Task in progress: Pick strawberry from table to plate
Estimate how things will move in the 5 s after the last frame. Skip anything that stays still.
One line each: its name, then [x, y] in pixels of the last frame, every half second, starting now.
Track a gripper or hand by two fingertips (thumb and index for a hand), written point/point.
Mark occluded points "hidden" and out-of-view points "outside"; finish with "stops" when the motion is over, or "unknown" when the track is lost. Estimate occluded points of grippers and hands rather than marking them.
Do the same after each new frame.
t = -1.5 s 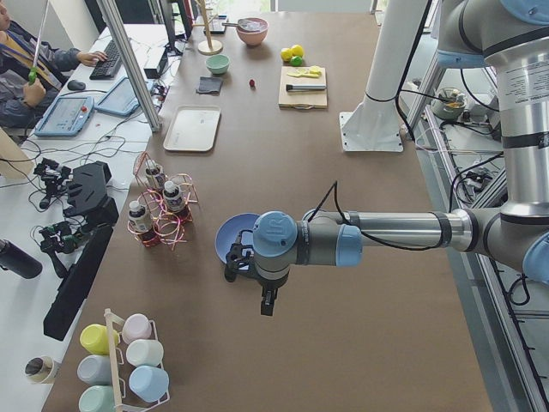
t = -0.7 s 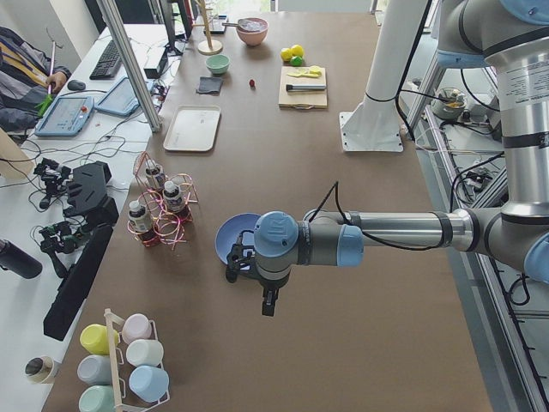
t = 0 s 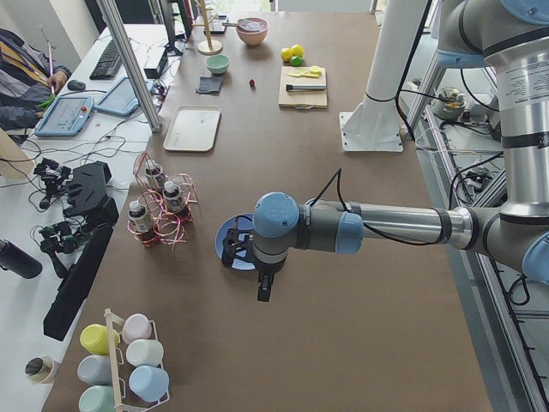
hand on the left: [39, 112]/[44, 114] outside outside outside [15, 45]/[19, 38] outside outside [3, 21]/[3, 14] [17, 46]/[19, 41] [37, 81]/[43, 79] [48, 100]/[55, 99]
robot's left gripper: [263, 295]/[268, 263] [257, 290]/[264, 259] [261, 298]/[268, 266] [260, 301]/[265, 269] [253, 282]/[260, 252] [246, 282]/[254, 256] [230, 287]/[238, 261] [229, 275]/[236, 252] [236, 274]/[239, 251] [242, 280]/[245, 259] [244, 278]/[246, 266]

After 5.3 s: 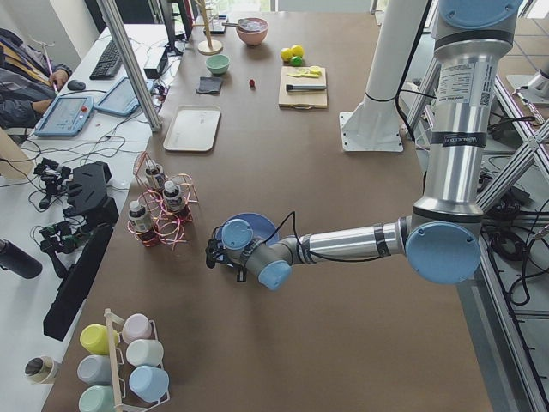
blue plate: [247, 241] [239, 218] [248, 186] [259, 153] [270, 122] stops
hand on the left: [47, 100]/[54, 100] [44, 98]/[53, 99] outside outside outside outside [4, 22]/[3, 15] outside outside outside outside
robot's left gripper: [244, 274]/[245, 268] [240, 251]/[240, 250] [236, 198]/[236, 196] [258, 156]/[257, 155] [272, 143]/[271, 142] [275, 143]/[275, 142] [272, 145]/[271, 138] [256, 155]/[254, 136] [245, 178]/[244, 157] [246, 193]/[245, 170] [246, 196]/[245, 173]
robot's right gripper: [279, 0]/outside [274, 3]/outside [267, 11]/[265, 4] [263, 18]/[261, 12] [262, 25]/[261, 19] [262, 27]/[261, 21] [259, 34]/[259, 28] [259, 52]/[260, 46] [263, 79]/[264, 72] [265, 100]/[266, 92] [264, 104]/[266, 96]

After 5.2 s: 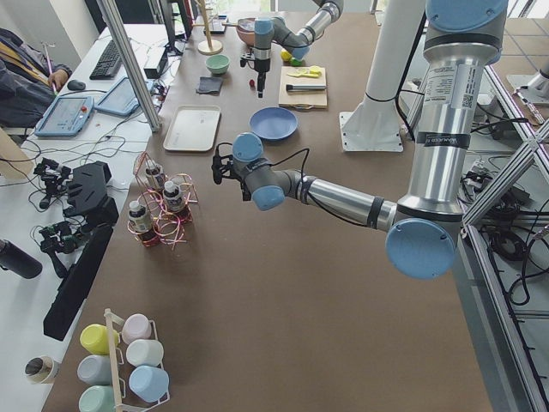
red strawberry: [252, 83] [252, 83] [252, 83] [252, 83] [253, 84] [255, 87] [256, 90] [265, 100] [273, 111] [278, 120] [279, 122]
hand on the left: outside outside outside [36, 67]/[46, 77] [38, 68]/[47, 78] [41, 72]/[49, 80] [44, 76]/[51, 82] [45, 88]/[52, 92] [45, 100]/[52, 101] stops
robot's left gripper: [246, 197]/[245, 174] [247, 199]/[246, 176] [248, 199]/[247, 176] [248, 200]/[247, 177] [247, 200]/[246, 177] [247, 200]/[246, 177] [247, 199]/[245, 176] [247, 201]/[246, 178] [240, 218]/[244, 195] [242, 229]/[246, 206] [243, 231]/[248, 208]
robot's right gripper: [259, 99]/[261, 92] [243, 85]/[244, 76] [243, 85]/[243, 76] [246, 87]/[246, 79] [248, 88]/[248, 81] [248, 87]/[248, 83] [250, 89]/[250, 86] [264, 107]/[264, 104] [275, 118]/[275, 114] [276, 124]/[276, 120] [274, 124]/[274, 121]

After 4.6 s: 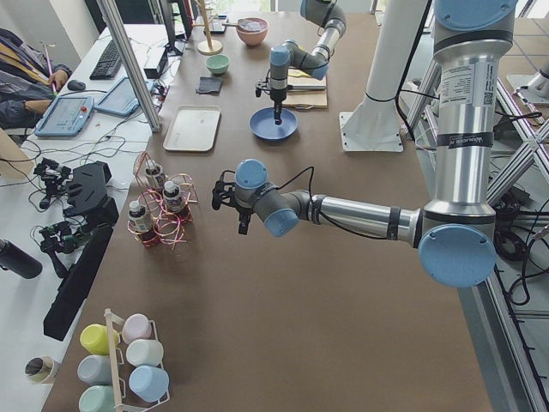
hand on the right: [52, 77]/[49, 84] [52, 77]/[49, 84] [52, 77]/[49, 84] [53, 77]/[50, 84] [58, 74]/[57, 81] [60, 73]/[60, 81] [61, 76]/[60, 83] stops
robot's left gripper: [243, 230]/[247, 207] [244, 231]/[248, 208] [244, 231]/[248, 208] [243, 230]/[248, 207] [242, 232]/[246, 208] [232, 251]/[241, 225] [230, 261]/[241, 234] [240, 278]/[250, 249] [244, 289]/[253, 259] [243, 305]/[252, 272] [244, 307]/[252, 274]
robot's right gripper: [275, 124]/[275, 120] [274, 124]/[274, 121] [275, 125]/[275, 121] [273, 126]/[274, 117] [257, 101]/[260, 92] [250, 56]/[249, 48] [256, 16]/[252, 9] outside outside outside outside

